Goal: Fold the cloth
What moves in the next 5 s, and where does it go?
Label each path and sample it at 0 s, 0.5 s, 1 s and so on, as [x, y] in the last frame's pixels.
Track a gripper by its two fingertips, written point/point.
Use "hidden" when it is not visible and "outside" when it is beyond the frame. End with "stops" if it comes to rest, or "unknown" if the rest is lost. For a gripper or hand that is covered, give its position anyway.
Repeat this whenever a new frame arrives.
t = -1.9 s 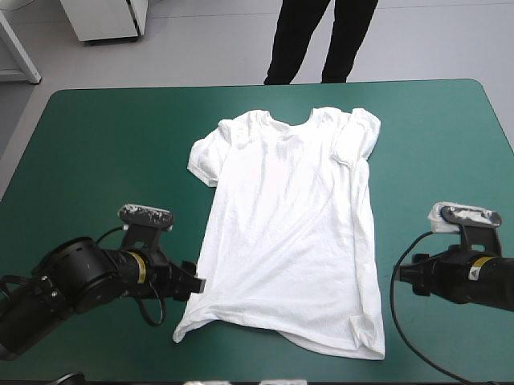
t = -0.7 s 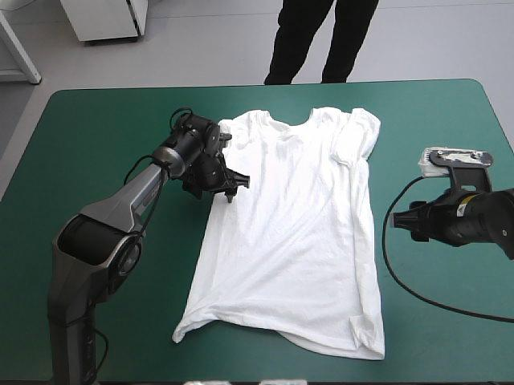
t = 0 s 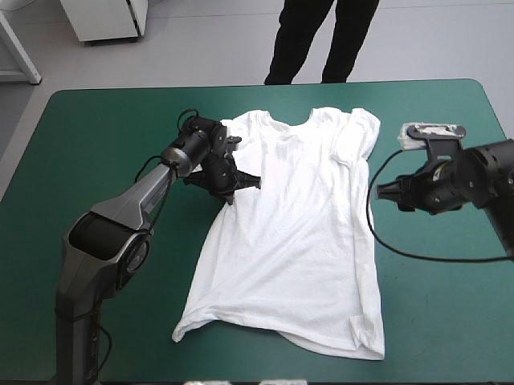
white t-shirt: [288, 230] [288, 230] [288, 230] [288, 230] [286, 227] [285, 209] [289, 152] [281, 132] [285, 108] [282, 136] [278, 164]
left gripper: [226, 202]/[231, 204] [226, 202]/[231, 204] [226, 202]/[231, 204] [226, 202]/[231, 204] [224, 178]/[229, 179] [209, 136]/[214, 136] [175, 98]/[180, 98] [163, 75]/[168, 76] [182, 51]/[186, 51] [183, 117]/[187, 118] [184, 183]/[188, 184]
right gripper: [399, 208]/[402, 179] [357, 175]/[384, 174] [351, 190]/[377, 190] [354, 198]/[367, 197] [364, 188]/[369, 186] [377, 157]/[382, 156] [401, 110]/[406, 108] [402, 99]/[406, 98] [388, 71]/[393, 70] [377, 133]/[382, 132] [366, 195]/[370, 194]

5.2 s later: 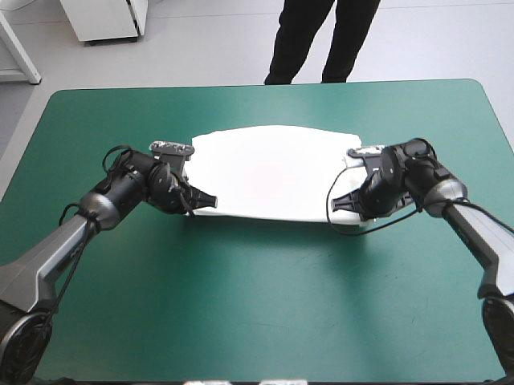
white t-shirt: [277, 174] [276, 212] [274, 229] [273, 240] stops
left gripper: [184, 208]/[189, 209] [172, 255]/[181, 256] [159, 273]/[181, 274] [140, 253]/[171, 255] [122, 229]/[153, 231] [132, 219]/[162, 221] [133, 217]/[163, 218] [151, 222]/[171, 222] [175, 213]/[179, 214] [195, 202]/[204, 204] [204, 209]/[226, 213]
right gripper: [361, 218]/[366, 217] [366, 265]/[376, 264] [359, 281]/[383, 280] [358, 271]/[384, 266] [391, 252]/[394, 220] [398, 246]/[398, 214] stops

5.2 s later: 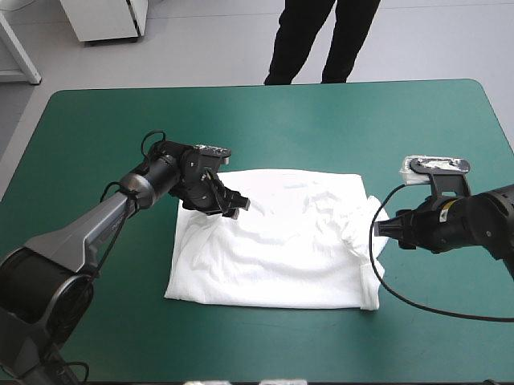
left gripper: [209, 213]/[236, 217] [177, 209]/[205, 213] [158, 206]/[186, 210] [158, 206]/[186, 210] [158, 207]/[185, 210] [158, 207]/[185, 210] [158, 207]/[184, 210] [158, 207]/[184, 210] [157, 211]/[183, 214] [155, 249]/[182, 250] [159, 298]/[185, 298]
right gripper: [400, 246]/[400, 214] [390, 234]/[407, 223] [381, 225]/[407, 227] [375, 224]/[397, 224] [377, 220]/[390, 220] [368, 216]/[373, 216] [323, 216]/[328, 216] [307, 226]/[319, 226] [311, 221]/[338, 220] [345, 223]/[375, 220] [361, 240]/[393, 238]

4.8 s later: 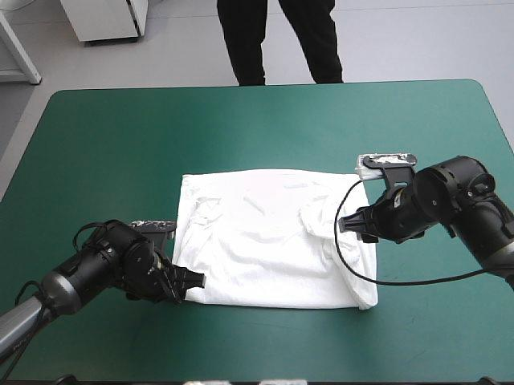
white t-shirt: [273, 240] [273, 240] [273, 240] [273, 240] [273, 240] [273, 239] [274, 231] [277, 213] [280, 195] [281, 186] [281, 186]
left gripper: [155, 298]/[182, 297] [165, 299]/[189, 299] [182, 298]/[187, 299] [182, 298]/[187, 299] [182, 298]/[187, 299] [182, 295]/[187, 296] [181, 271]/[186, 272] [188, 231]/[192, 232] [194, 191]/[199, 192] [210, 173]/[215, 174] [235, 174]/[240, 174]
right gripper: [361, 240]/[393, 238] [361, 240]/[393, 238] [360, 242]/[391, 241] [359, 281]/[389, 280] [356, 301]/[381, 302] [355, 298]/[361, 298] [360, 282]/[365, 282] [359, 236]/[364, 236] [357, 190]/[362, 190] [359, 164]/[368, 165] [363, 158]/[379, 159]

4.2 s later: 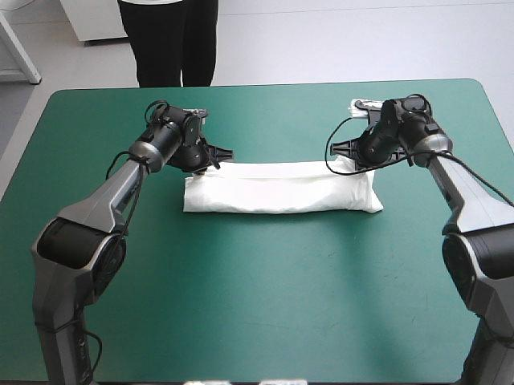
white t-shirt: [281, 186] [281, 186] [281, 186] [281, 186] [281, 186] [281, 186] [279, 186] [275, 185] [275, 177] [275, 174] [266, 176]
left gripper: [198, 172]/[202, 173] [222, 173]/[227, 174] [246, 174]/[251, 175] [271, 175]/[275, 176] [275, 185]/[280, 185] [279, 192]/[284, 193] [279, 192]/[284, 193] [279, 192]/[284, 193] [280, 192]/[285, 193] [275, 190]/[280, 191] [234, 192]/[239, 193]
right gripper: [357, 168]/[361, 168] [361, 161]/[373, 162] [365, 155]/[385, 157] [369, 148]/[397, 152] [366, 167]/[393, 174] [361, 184]/[388, 193] [344, 187]/[367, 193] [337, 189]/[346, 191] [334, 168]/[339, 170] [333, 160]/[337, 162] [312, 162]/[317, 165]

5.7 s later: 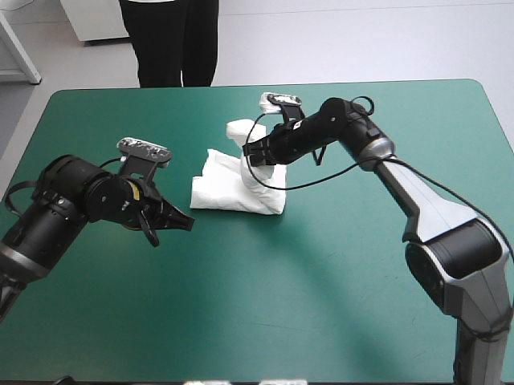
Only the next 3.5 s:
white t-shirt: [242, 176] [237, 181] [233, 184] [233, 184] [233, 184] [264, 181] [343, 171] [421, 161]
right gripper: [250, 160]/[255, 162] [233, 160]/[244, 160] [227, 161]/[245, 158] [255, 173]/[281, 170] [263, 193]/[282, 190] [296, 193]/[305, 191] [377, 185]/[386, 184] [459, 177]/[467, 177]

